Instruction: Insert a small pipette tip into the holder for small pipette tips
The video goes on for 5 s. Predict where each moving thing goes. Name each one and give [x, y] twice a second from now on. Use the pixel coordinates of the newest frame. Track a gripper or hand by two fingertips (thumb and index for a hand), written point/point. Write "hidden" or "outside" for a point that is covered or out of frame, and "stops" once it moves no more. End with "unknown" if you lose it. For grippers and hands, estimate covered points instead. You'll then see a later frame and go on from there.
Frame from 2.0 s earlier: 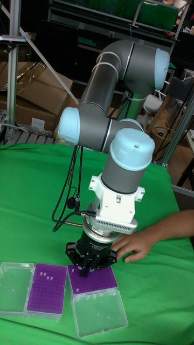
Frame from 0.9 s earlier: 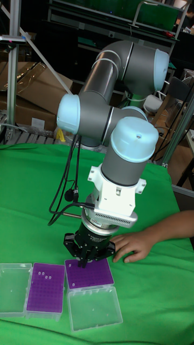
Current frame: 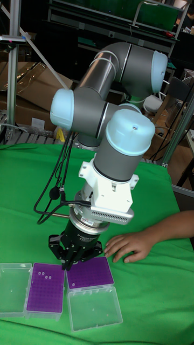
small clear pipette tip: [65, 270] [60, 275] [58, 276] [57, 277] [56, 277] [56, 278] [56, 278] [55, 277] [55, 276] [54, 275] [54, 275]
black two-finger gripper: [64, 270]/[68, 270] [59, 274]/[63, 275] [57, 276]/[61, 277] [55, 277]/[60, 278] [54, 278]/[59, 278] [54, 278]/[59, 279] [55, 279]/[60, 279] [54, 277]/[59, 278] [53, 275]/[58, 276] [52, 272]/[58, 273] [58, 269]/[64, 270]

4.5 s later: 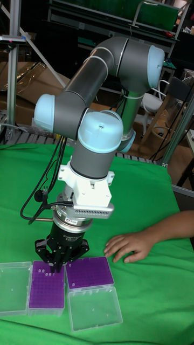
black two-finger gripper: [52, 272]/[58, 273] [58, 269]/[64, 270] [63, 266]/[69, 267] [67, 264]/[73, 265] [68, 265]/[73, 265] [68, 265]/[74, 266] stops

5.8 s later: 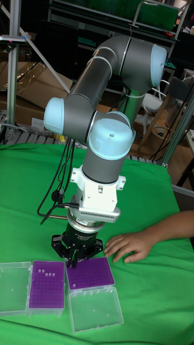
purple tip box with clear lid: [93, 294] [93, 294] [93, 293] [93, 293] [92, 292] [92, 291] [92, 291] [92, 291] [94, 290] [97, 289] [105, 286]
small clear pipette tip: [71, 266] [71, 266] [70, 265] [69, 263] [68, 261] [66, 261] [62, 267] [59, 273] stops
small clear pipette tip: [74, 285] [74, 285] [74, 285] [73, 284] [73, 283] [72, 282] [72, 282] [72, 282] [77, 279] [81, 275] [92, 269]
black two-finger gripper: [69, 267]/[74, 268] [69, 268]/[73, 268] [68, 267]/[72, 268] [67, 264]/[71, 265] [66, 261]/[70, 262] [65, 260]/[69, 261] [61, 267]/[65, 268] [58, 273]/[62, 274] stops
human hand: [125, 261]/[114, 262] [125, 261]/[114, 262] [125, 261]/[114, 262] [125, 261]/[114, 262] [125, 261]/[114, 262] [125, 261]/[114, 262] [125, 261]/[114, 262] [125, 261]/[114, 262] [128, 264]/[118, 263] [132, 266]/[122, 265] [138, 267]/[127, 264]

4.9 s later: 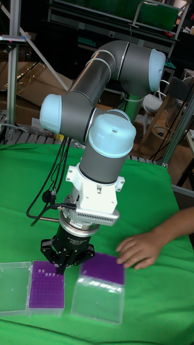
purple tip box with clear lid: [100, 288] [124, 279] [130, 276] [124, 276] [118, 276] [116, 276] stops
small clear pipette tip: [59, 274] [59, 274] hidden hidden hidden hidden hidden [58, 254] [55, 259] [53, 264] [51, 269]
small clear pipette tip: [85, 272] [117, 259] [130, 256] [132, 261] [133, 266] [134, 268] [134, 269] stops
black two-finger gripper: [58, 273]/[62, 274] [58, 273]/[62, 274] [57, 272]/[62, 272] [57, 269]/[63, 270] [56, 267]/[64, 267] [65, 265]/[74, 266] [80, 264]/[89, 266] [95, 263]/[104, 266] [107, 267]/[115, 270] [119, 270]/[127, 273] [131, 273]/[138, 277]
human hand: [135, 268]/[125, 267] [150, 260]/[135, 255] [152, 259]/[137, 253] [145, 263]/[133, 258] [139, 267]/[128, 262] [118, 264]/[110, 261] [87, 257]/[82, 256] [57, 250]/[54, 251] [64, 247]/[60, 249] [70, 245]/[67, 246] [77, 242]/[73, 244]

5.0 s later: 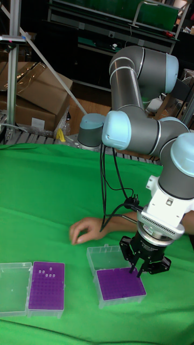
small clear pipette tip: [51, 269] [49, 269] [48, 270] [47, 271] stops
black two-finger gripper: [131, 273]/[138, 277] [131, 272]/[137, 276] [131, 272]/[136, 275] [131, 272]/[136, 275] [131, 273]/[135, 275] [131, 273]/[134, 275] [131, 272]/[134, 274] [131, 270]/[134, 272] [131, 270]/[135, 272] [132, 273]/[135, 275] [131, 273]/[135, 275]
human hand: [77, 242]/[73, 244] [65, 252]/[62, 254] [54, 263]/[50, 263] [61, 263]/[57, 263] [82, 257]/[76, 257] [103, 250]/[95, 250] [108, 249]/[101, 250] [109, 249]/[103, 252] [113, 253]/[110, 255] [129, 267]/[127, 262] [129, 270]/[127, 264]

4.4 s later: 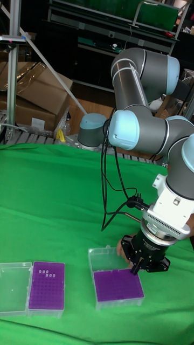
purple tip box with clear lid: [115, 278] [115, 278] [124, 279] [142, 281] [151, 280] [148, 279] [131, 278] [120, 277] stops
small clear pipette tip: [134, 272] [133, 273] [129, 272] [120, 268] [93, 268] [77, 269] [65, 272] [58, 273] [58, 274] stops
black two-finger gripper: [132, 273]/[135, 275] [131, 273]/[135, 275] [127, 271]/[130, 273] [119, 267]/[122, 270] [92, 267]/[96, 269] [77, 268]/[80, 269] [65, 271]/[69, 272] [58, 273]/[62, 274] [58, 274]/[62, 275] stops
human hand: [129, 267]/[127, 261] [129, 269]/[127, 264] [138, 273]/[137, 267] [157, 277]/[158, 272] [162, 277]/[163, 271] [159, 275]/[159, 271] [147, 271]/[144, 269] [140, 269]/[135, 269] stops

